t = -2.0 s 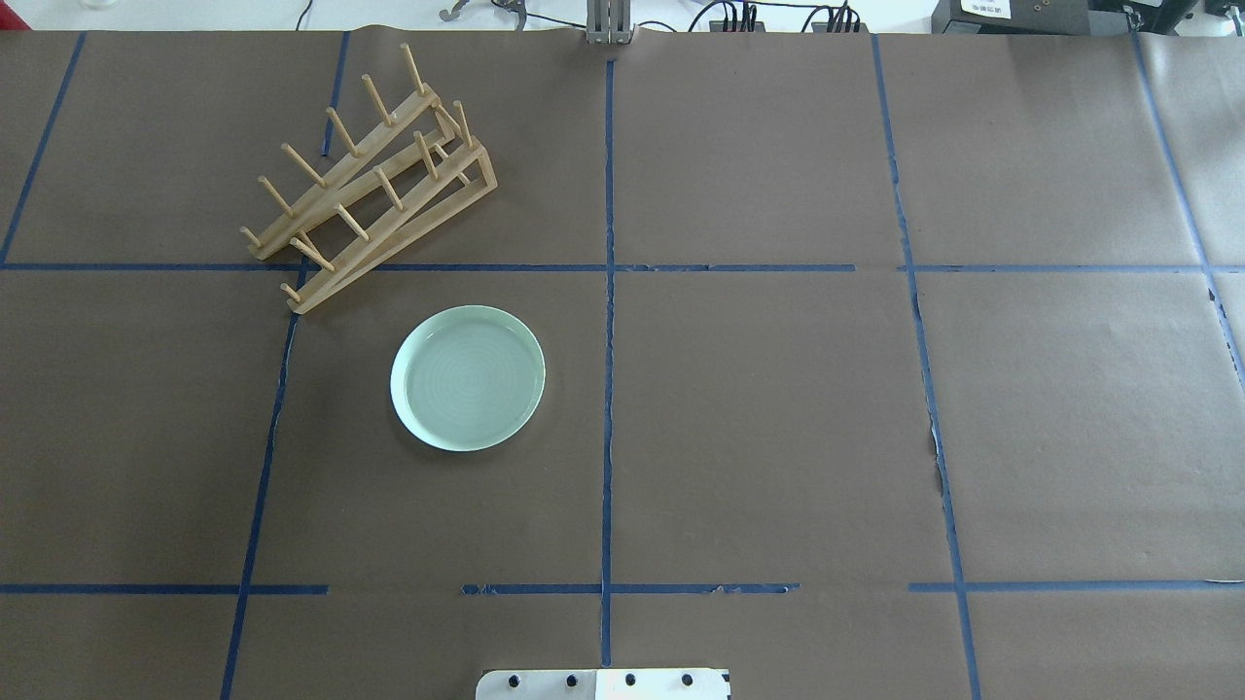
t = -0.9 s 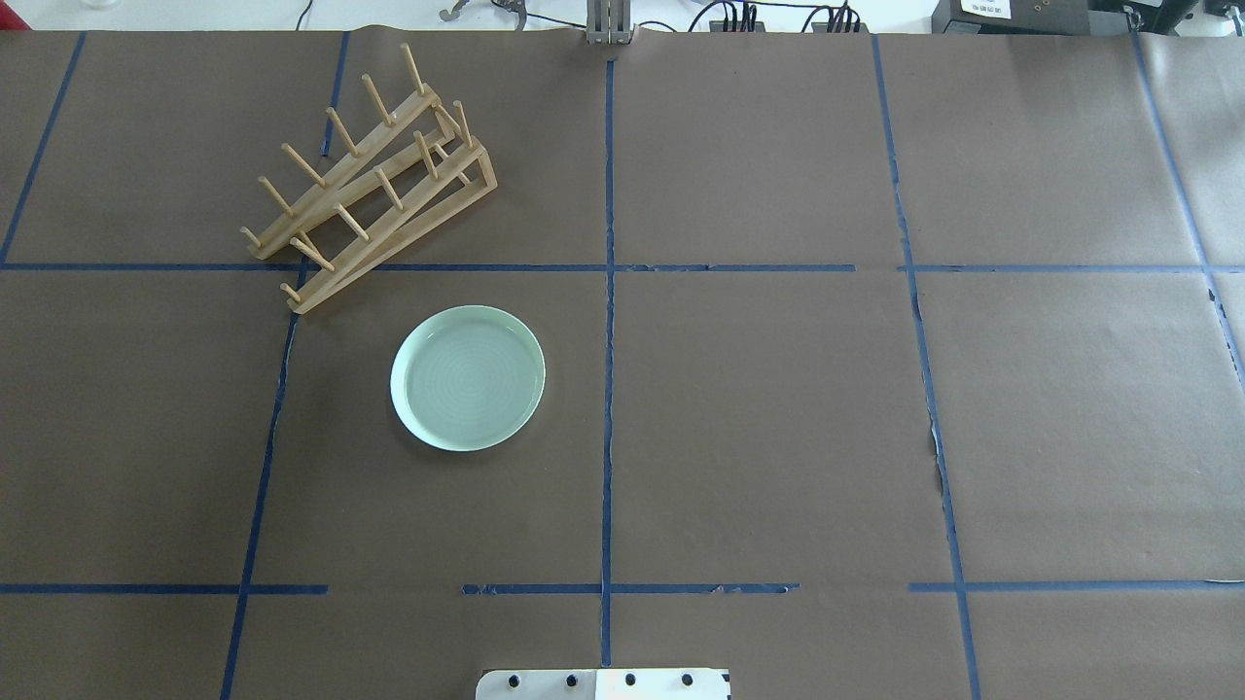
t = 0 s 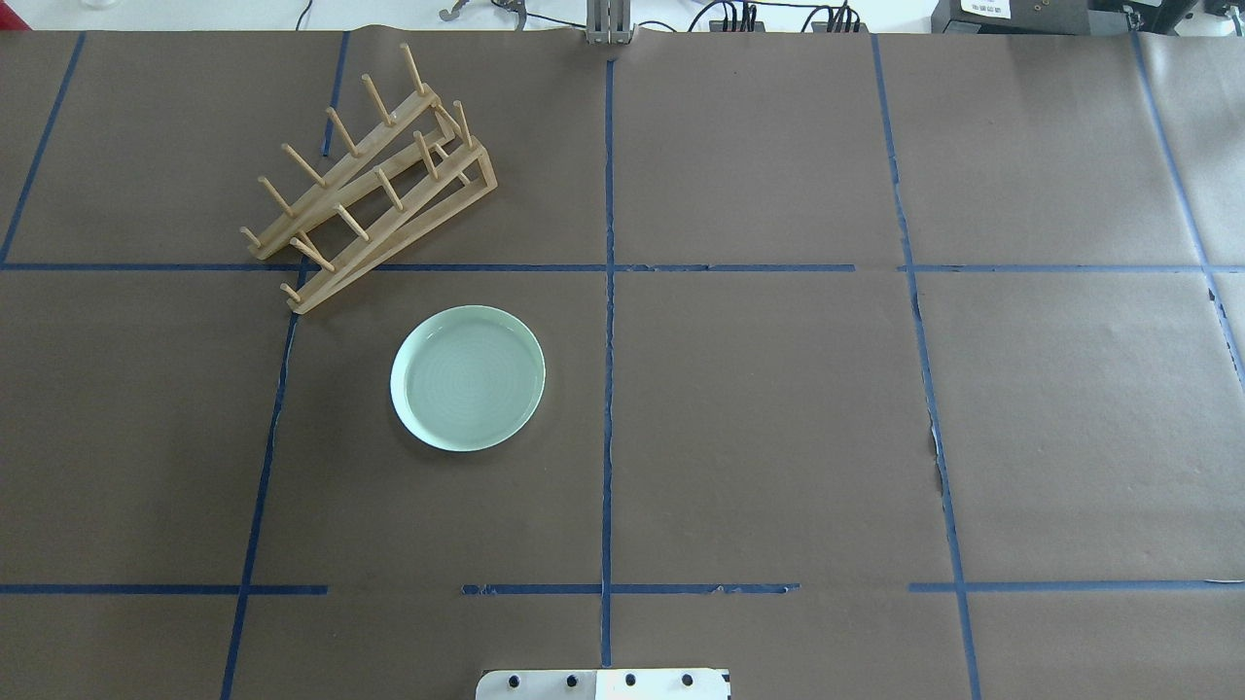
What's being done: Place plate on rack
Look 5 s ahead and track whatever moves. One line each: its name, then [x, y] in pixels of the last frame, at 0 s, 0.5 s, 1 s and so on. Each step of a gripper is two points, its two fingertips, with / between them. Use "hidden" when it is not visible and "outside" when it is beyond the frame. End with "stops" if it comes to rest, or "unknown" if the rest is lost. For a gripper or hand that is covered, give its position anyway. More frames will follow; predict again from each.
pale green plate: [467, 377] [467, 377] [467, 377] [467, 377] [467, 377] [465, 376] [463, 375] [464, 316] [465, 232] [454, 161] [399, 45]
black robot gripper: outside [274, 241]/[364, 220] [403, 307]/[486, 292] [462, 352]/[535, 334] [500, 356]/[549, 342] [513, 360]/[544, 351] [525, 364]/[539, 360] [516, 284]/[530, 279] [502, 172]/[517, 166] [472, 86]/[489, 79] [364, 0]/[379, 0]

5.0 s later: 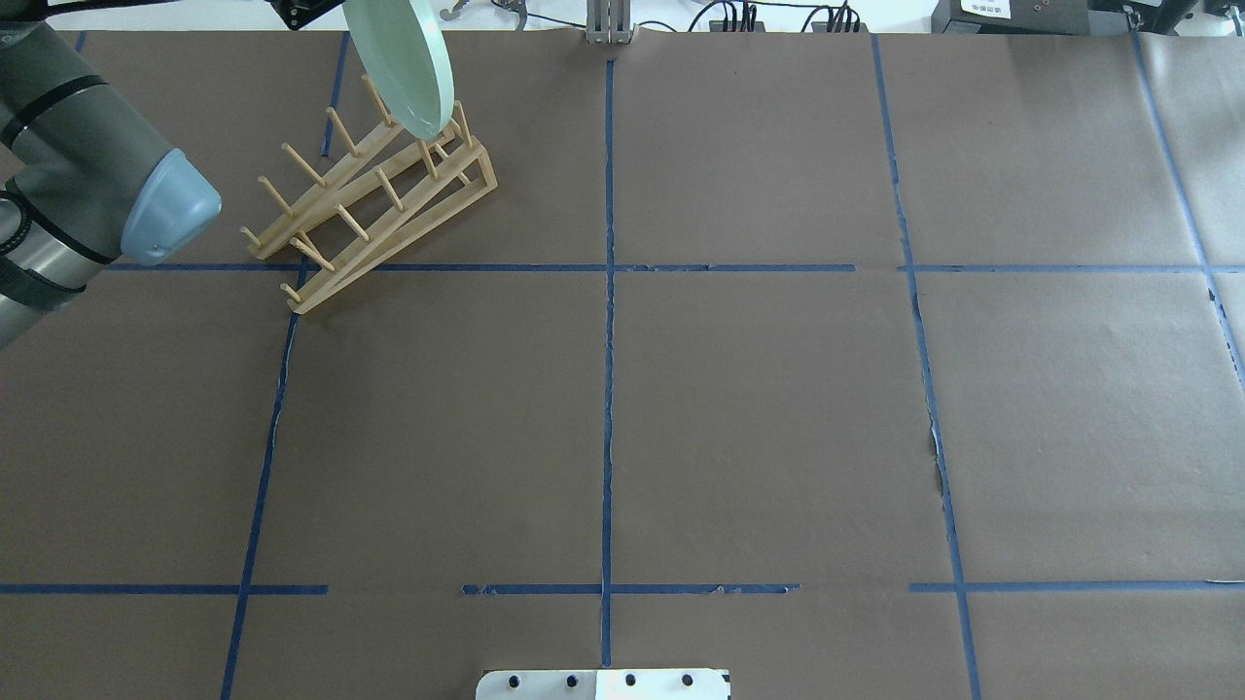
pale green plate: [399, 45] [386, 3] [391, 25] [396, 51] [402, 77] [408, 92] [417, 89] stops
black robot gripper: [364, 0]/[379, 0] outside [350, 0]/[364, 0] [362, 15]/[377, 11] [374, 30]/[389, 21] [385, 44]/[400, 28] [369, 47]/[385, 25] [278, 33]/[305, 21] [128, 14]/[158, 10] outside outside

